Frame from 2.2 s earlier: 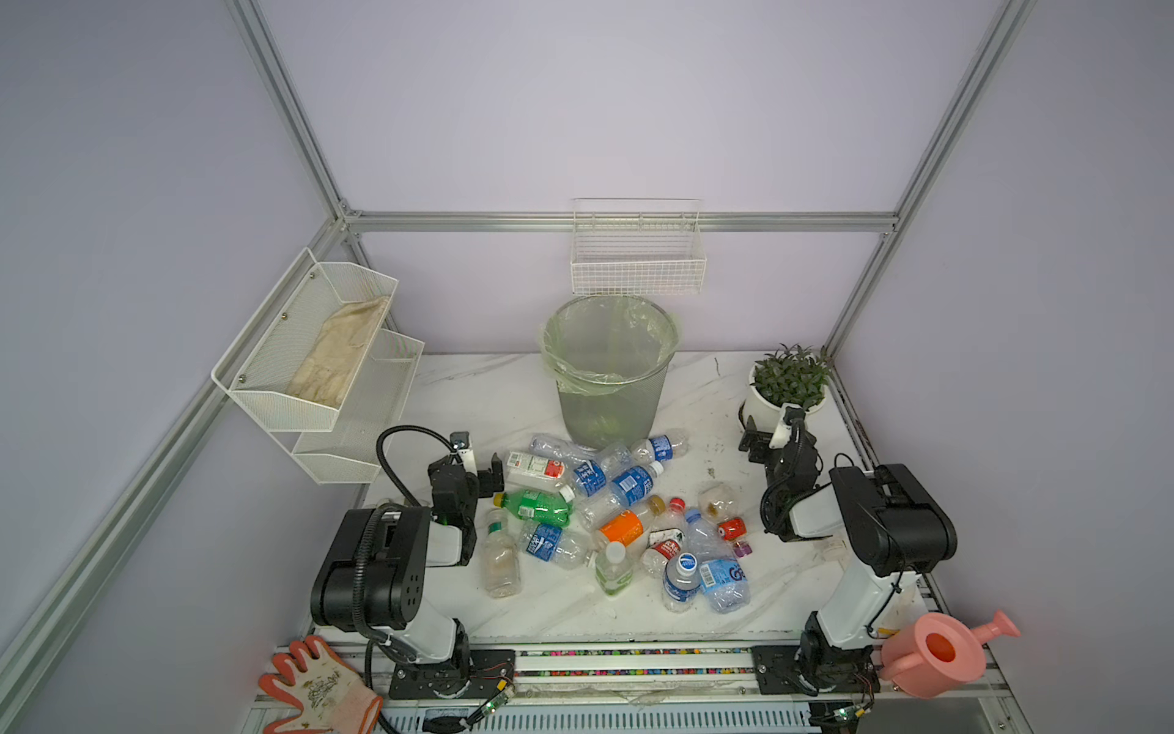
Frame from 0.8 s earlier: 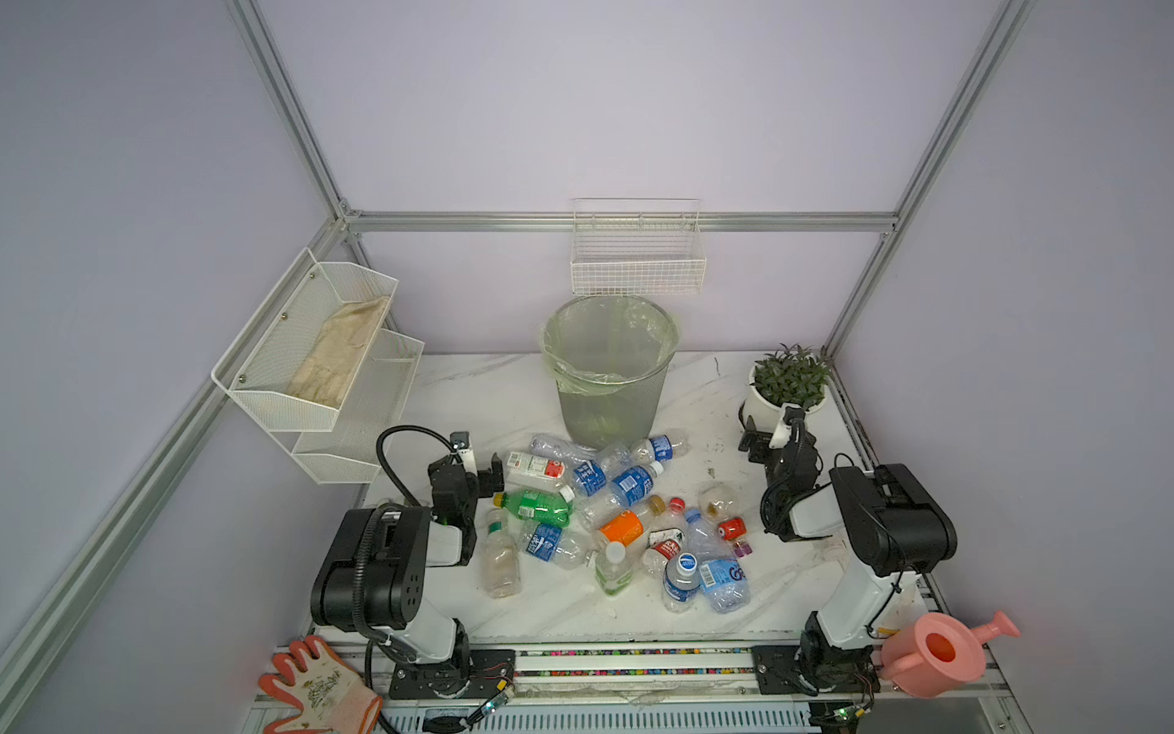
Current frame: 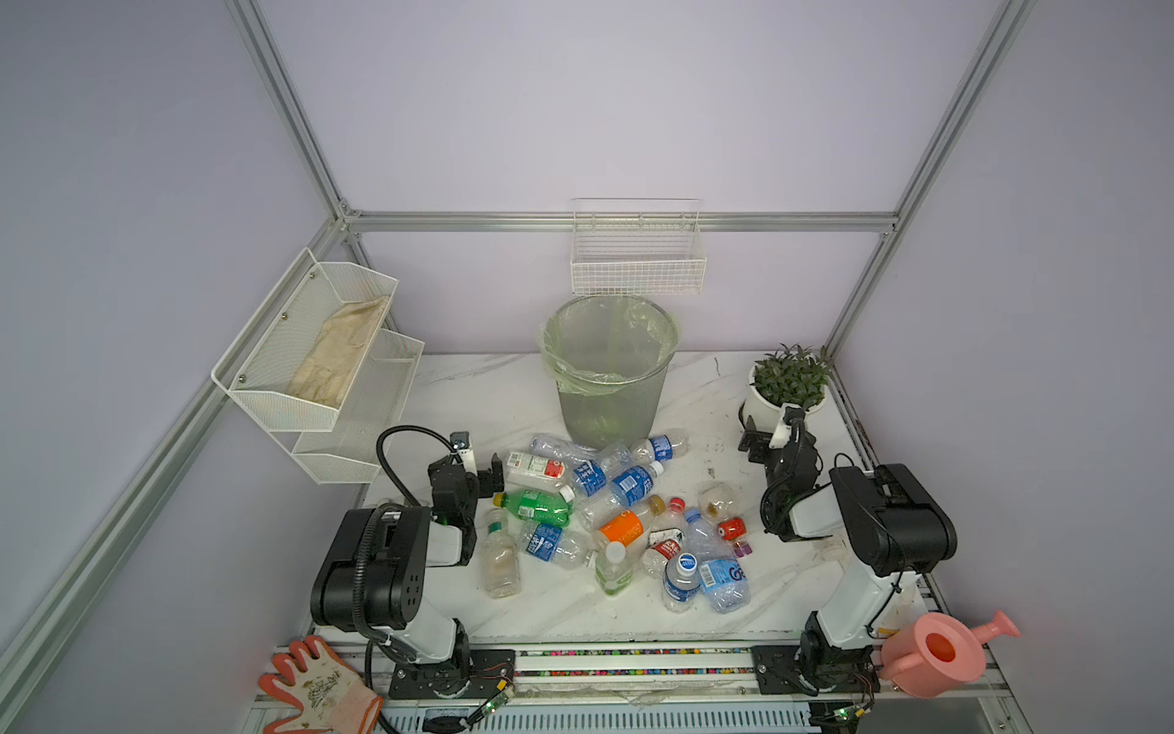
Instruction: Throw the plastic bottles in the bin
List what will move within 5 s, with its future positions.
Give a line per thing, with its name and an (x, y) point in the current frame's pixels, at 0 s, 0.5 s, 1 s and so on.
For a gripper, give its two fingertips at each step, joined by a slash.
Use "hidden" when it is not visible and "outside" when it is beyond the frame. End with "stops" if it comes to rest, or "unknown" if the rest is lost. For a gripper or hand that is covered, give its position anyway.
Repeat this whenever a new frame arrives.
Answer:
robot's left gripper: (449, 457)/(495, 455) (449, 457)/(494, 455) (417, 406)/(468, 394) (457, 430)/(506, 422) (464, 479)/(511, 476) (475, 491)/(520, 489) stops
robot's right gripper: (750, 418)/(793, 423) (750, 418)/(793, 423) (796, 345)/(845, 360) (704, 386)/(740, 394) (659, 427)/(699, 428) (639, 487)/(680, 476) (608, 535)/(644, 508) (592, 561)/(624, 530) (597, 563)/(628, 536) (599, 566)/(626, 543) (610, 558)/(621, 549)

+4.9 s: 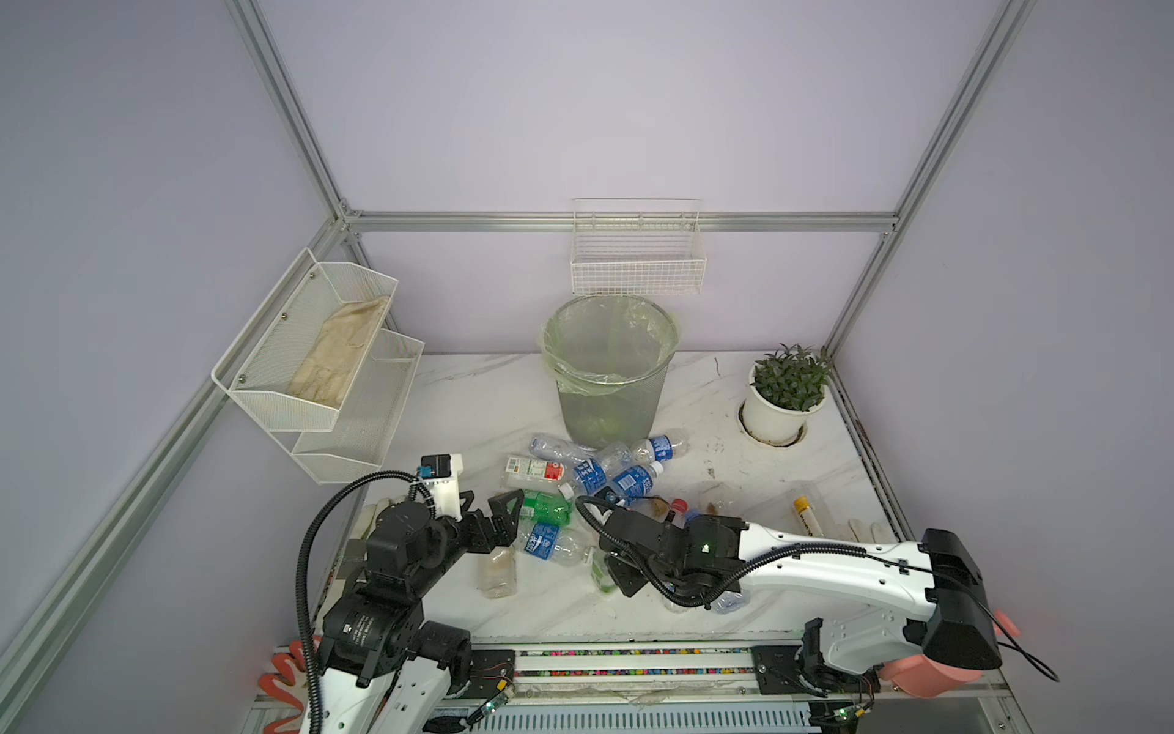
clear bottle with lime green label: (607, 567) (616, 500) (636, 435) (687, 385) (680, 342) hidden hidden hidden hidden hidden hidden
robot's right gripper: (610, 558)/(619, 551) (597, 514)/(611, 503) (673, 442)/(689, 433) (703, 408)/(721, 402) (689, 365)/(710, 359) (615, 350)/(663, 339) (649, 319)/(705, 311) (670, 368)/(720, 369) (648, 444)/(689, 447) (639, 475)/(670, 481) (642, 462)/(668, 472)

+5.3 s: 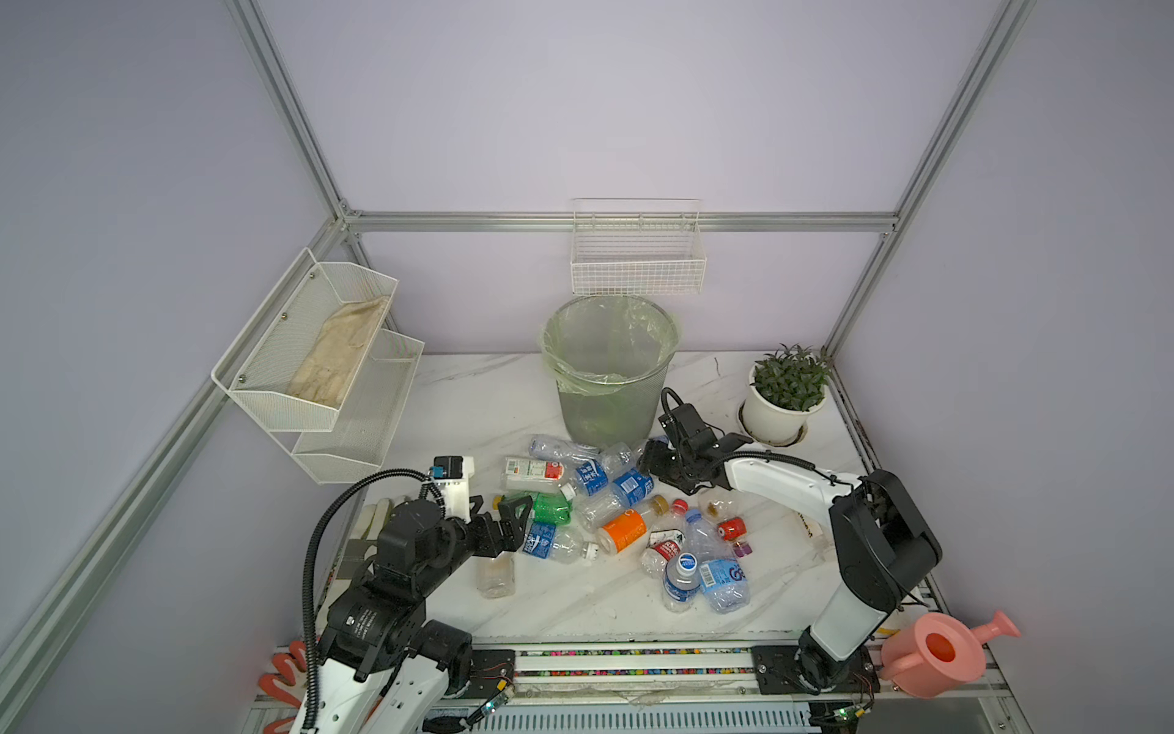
orange-label bottle: (626, 527) (627, 528) (637, 538) (644, 541) stops
robot's right gripper: (638, 463)/(665, 475) (635, 463)/(662, 476) (633, 469)/(660, 483) (637, 470)/(657, 481) (640, 462)/(658, 474) (654, 449)/(666, 457) (644, 456)/(672, 473) (626, 480)/(654, 495) (619, 484)/(646, 499) (620, 484)/(641, 497) (632, 457)/(652, 469)

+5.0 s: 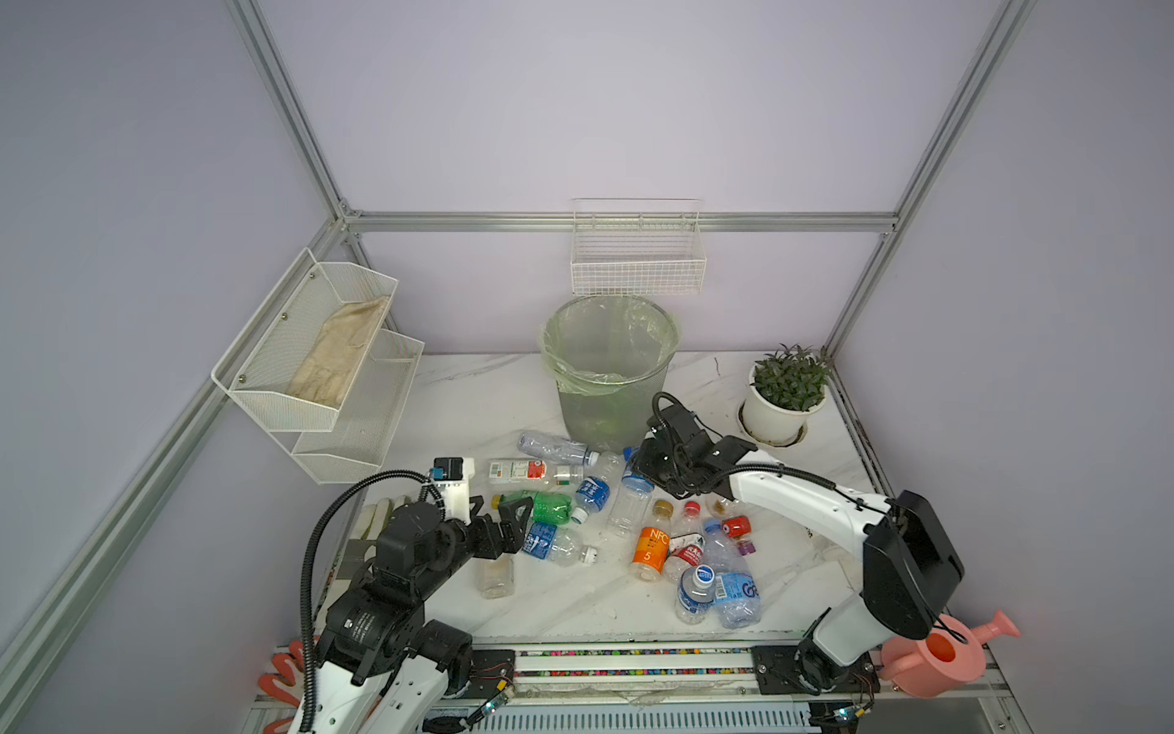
tall blue-label bottle with white cap: (635, 488) (673, 429) (688, 379) (646, 320) (626, 360) (612, 408) stops
orange-label bottle: (651, 541) (651, 541) (644, 536) (634, 527) (632, 522) stops
robot's left gripper: (485, 499)/(532, 500) (485, 499)/(532, 501) (485, 499)/(531, 501) (484, 499)/(531, 501) (485, 499)/(531, 502) (488, 500)/(534, 504) (521, 489)/(558, 506) (602, 527)/(638, 560) (647, 557)/(683, 604) (667, 561)/(704, 607) (685, 562)/(721, 605)
robot's right gripper: (631, 461)/(651, 473) (672, 402)/(688, 411) (709, 360)/(725, 366) (643, 289)/(666, 296) (598, 309)/(647, 317) (646, 318)/(694, 326) (690, 373)/(734, 383) (695, 386)/(739, 395) (698, 387)/(743, 397) (702, 397)/(748, 406) (705, 400)/(750, 409)

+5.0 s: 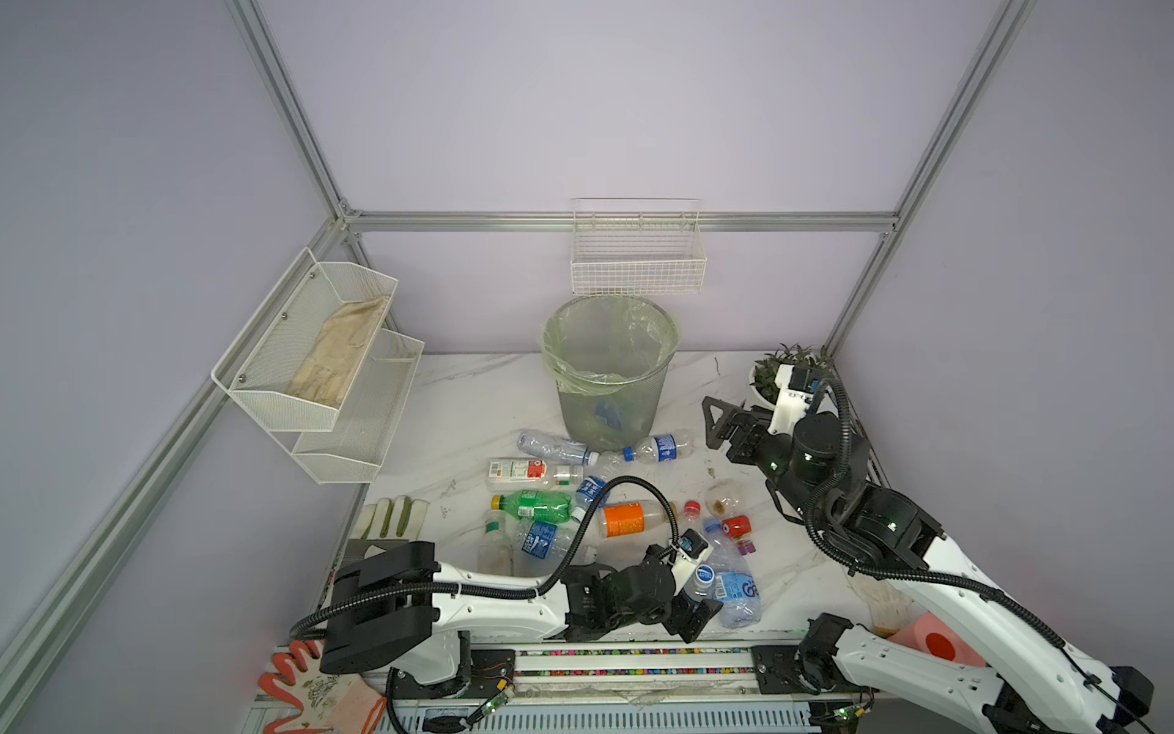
blue-label water bottle with white cap: (697, 593) (697, 585) (692, 574) (656, 535) (564, 461) (528, 422) (563, 339) (585, 332) (596, 342) (606, 352) (613, 358)
robot's left gripper: (685, 562)/(721, 605) (695, 568)/(718, 594) (691, 560)/(711, 582) (659, 520)/(682, 544) (558, 444)/(590, 462) (513, 410)/(551, 425) (547, 326)/(585, 341) (562, 299)/(614, 312) (542, 279)/(607, 303) (518, 362)/(578, 381) (512, 415)/(567, 422)
robot's right gripper: (705, 400)/(750, 409) (709, 399)/(754, 409) (718, 402)/(763, 412) (718, 403)/(763, 414) (711, 413)/(755, 423) (697, 423)/(740, 432) (699, 423)/(739, 432) (709, 425)/(747, 434) (704, 429)/(744, 437) (685, 434)/(726, 442) (660, 439)/(700, 446)

